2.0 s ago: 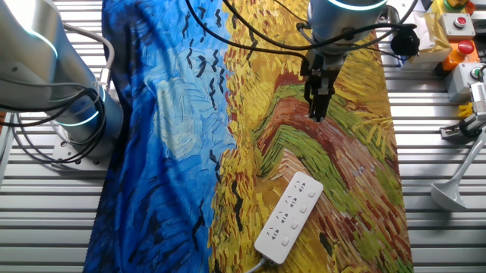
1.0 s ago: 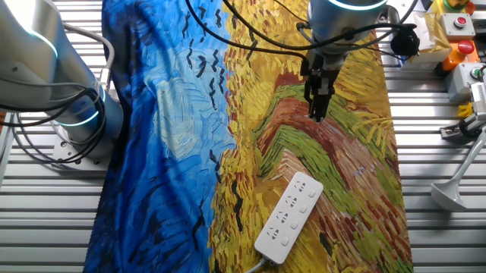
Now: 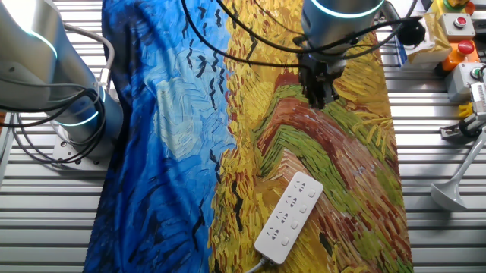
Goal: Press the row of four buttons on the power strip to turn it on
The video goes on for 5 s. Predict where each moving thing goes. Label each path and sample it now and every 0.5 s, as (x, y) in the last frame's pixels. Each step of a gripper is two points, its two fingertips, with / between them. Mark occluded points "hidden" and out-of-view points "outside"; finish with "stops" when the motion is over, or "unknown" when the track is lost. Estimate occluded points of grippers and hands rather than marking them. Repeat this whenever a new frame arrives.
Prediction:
black robot gripper: (314, 105)/(320, 108) (315, 106)/(322, 110) (315, 113)/(322, 117) (312, 129)/(319, 132) (310, 145)/(317, 148) (298, 156)/(305, 159) (295, 185)/(301, 188) (294, 190)/(300, 193) (288, 196)/(294, 199) (286, 211)/(292, 214) (286, 218)/(292, 221)

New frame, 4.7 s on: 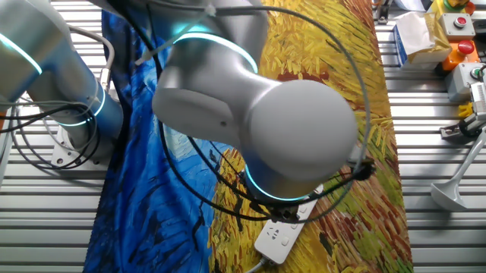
black robot gripper: (286, 218)/(292, 221) (286, 219)/(292, 222) (286, 220)/(292, 223) (285, 228)/(291, 231) (284, 238)/(290, 241) stops

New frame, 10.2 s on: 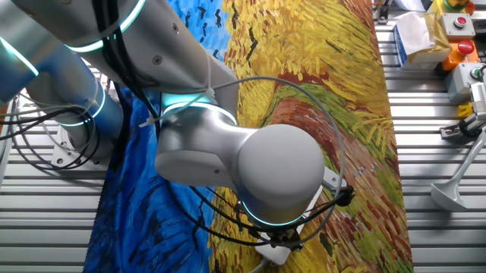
black robot gripper: (283, 242)/(289, 245) (283, 242)/(289, 245) (283, 242)/(289, 245) (284, 242)/(290, 246) (284, 243)/(290, 246) (285, 243)/(291, 246) (285, 242)/(291, 245) (285, 240)/(291, 243) (287, 236)/(293, 239) (289, 233)/(295, 236) (293, 226)/(299, 229)

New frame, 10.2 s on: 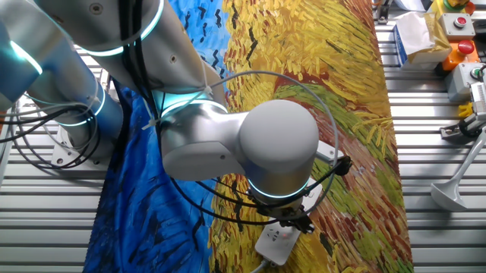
black robot gripper: (298, 227)/(305, 231) (298, 227)/(305, 231) (298, 228)/(304, 231) (295, 227)/(301, 230) (293, 223)/(300, 226) (294, 215)/(300, 218) (295, 209)/(301, 212) (296, 207)/(302, 210) (301, 210)/(308, 213) (307, 212)/(313, 215) (306, 210)/(312, 213)

